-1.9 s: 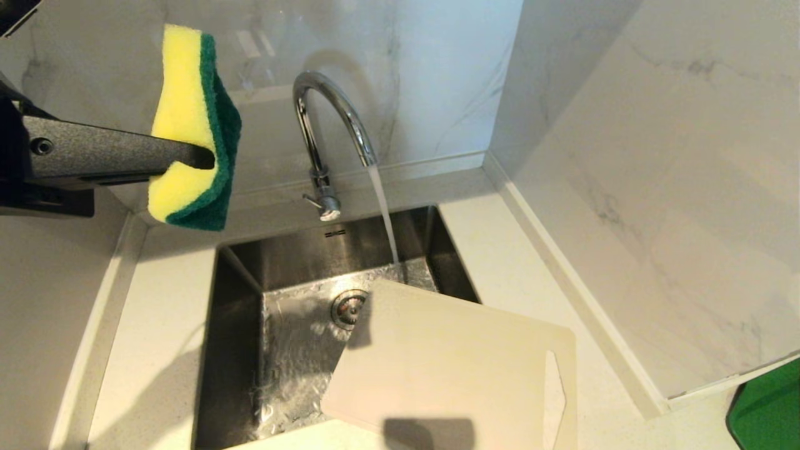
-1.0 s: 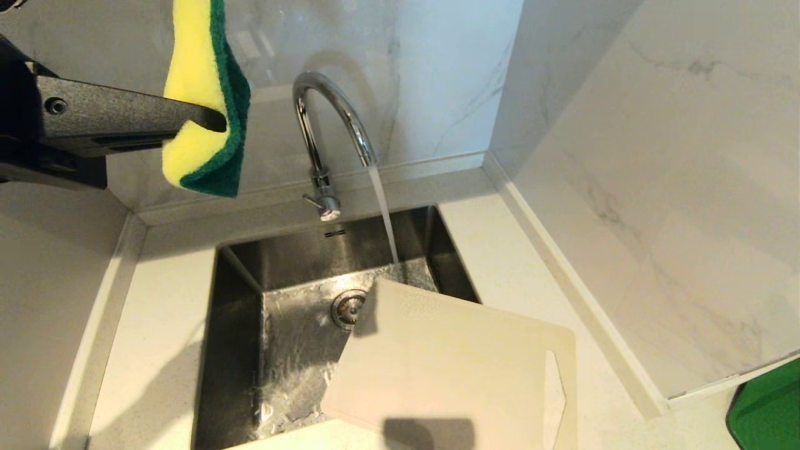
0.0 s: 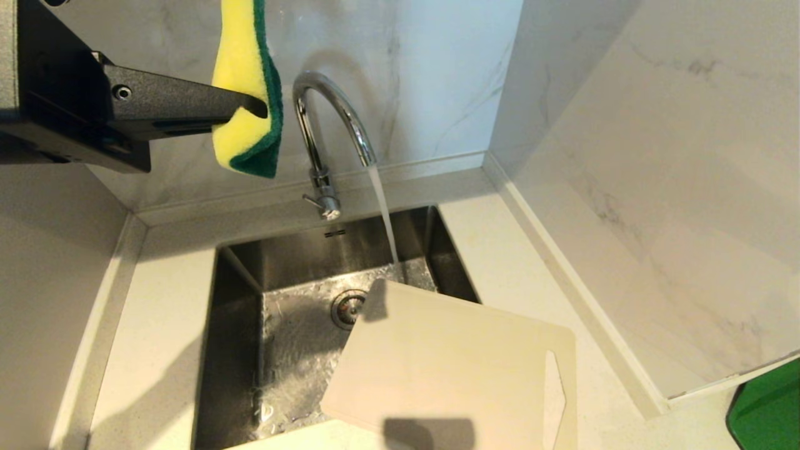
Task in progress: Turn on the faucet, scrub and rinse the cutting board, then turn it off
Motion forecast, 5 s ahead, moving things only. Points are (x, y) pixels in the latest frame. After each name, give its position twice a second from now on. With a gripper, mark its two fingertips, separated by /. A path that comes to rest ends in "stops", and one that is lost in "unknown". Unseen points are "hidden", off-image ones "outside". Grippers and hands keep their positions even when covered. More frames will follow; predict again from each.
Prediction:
yellow and green sponge: (248, 82) (255, 73) (261, 59) (267, 67) (319, 153) (282, 237) (203, 299) (156, 327) (136, 339) (133, 346) (141, 353)
robot's left gripper: (272, 119)/(272, 117) (280, 107)/(280, 105) (285, 89)/(285, 87) (290, 99)/(290, 97) (335, 174)/(336, 174) (276, 261)/(277, 261) (202, 312)/(203, 312) (158, 341)/(159, 341) (129, 346)/(131, 346) (111, 353)/(146, 347) (97, 341)/(153, 337)

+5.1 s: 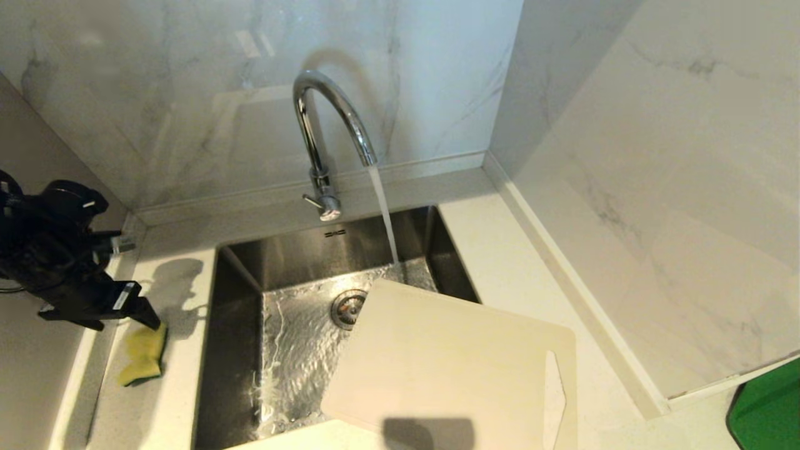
robot's left gripper: (104, 330)/(159, 329) (165, 292)/(217, 302) (227, 277)/(255, 285) (271, 247)/(272, 247) (296, 240)/(297, 240) (305, 231)/(306, 231) (307, 216)/(307, 216) (310, 207)/(310, 208) (309, 207)/(310, 207) (309, 203)/(310, 204) (306, 212)/(307, 212)

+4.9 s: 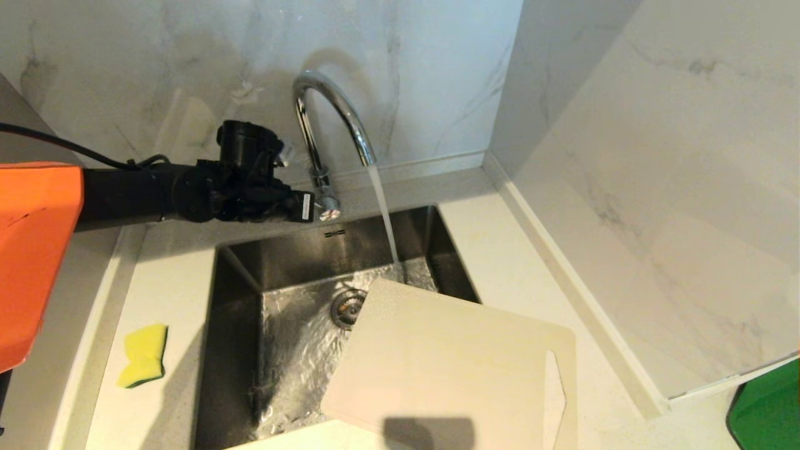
robot's left gripper: (307, 209)/(308, 209) (306, 213)/(307, 213) (308, 210)/(309, 210) (309, 203)/(310, 203) (312, 200)/(313, 200) (313, 190)/(314, 190) (313, 190)/(314, 190) (307, 193)/(308, 193) (306, 196)/(307, 196) (296, 208)/(297, 208) (235, 201)/(236, 201)

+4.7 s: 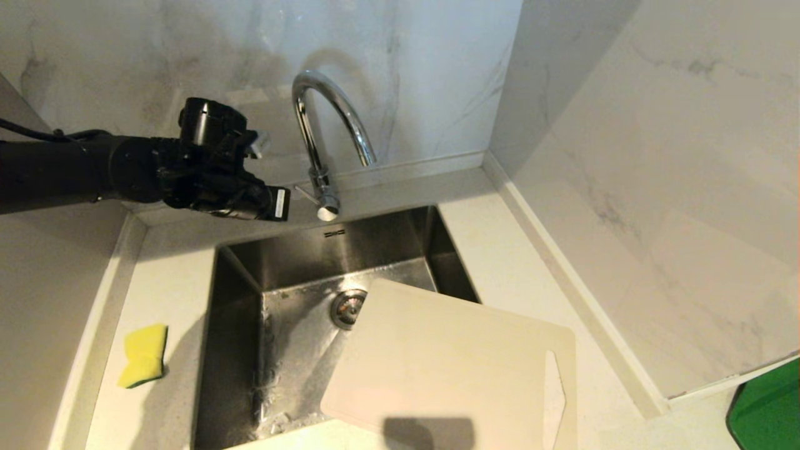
robot's left gripper: (284, 211)/(285, 211) (195, 202)/(196, 202) (119, 203)/(120, 203) (85, 263)/(86, 263) (40, 376)/(41, 376) outside outside outside outside outside outside

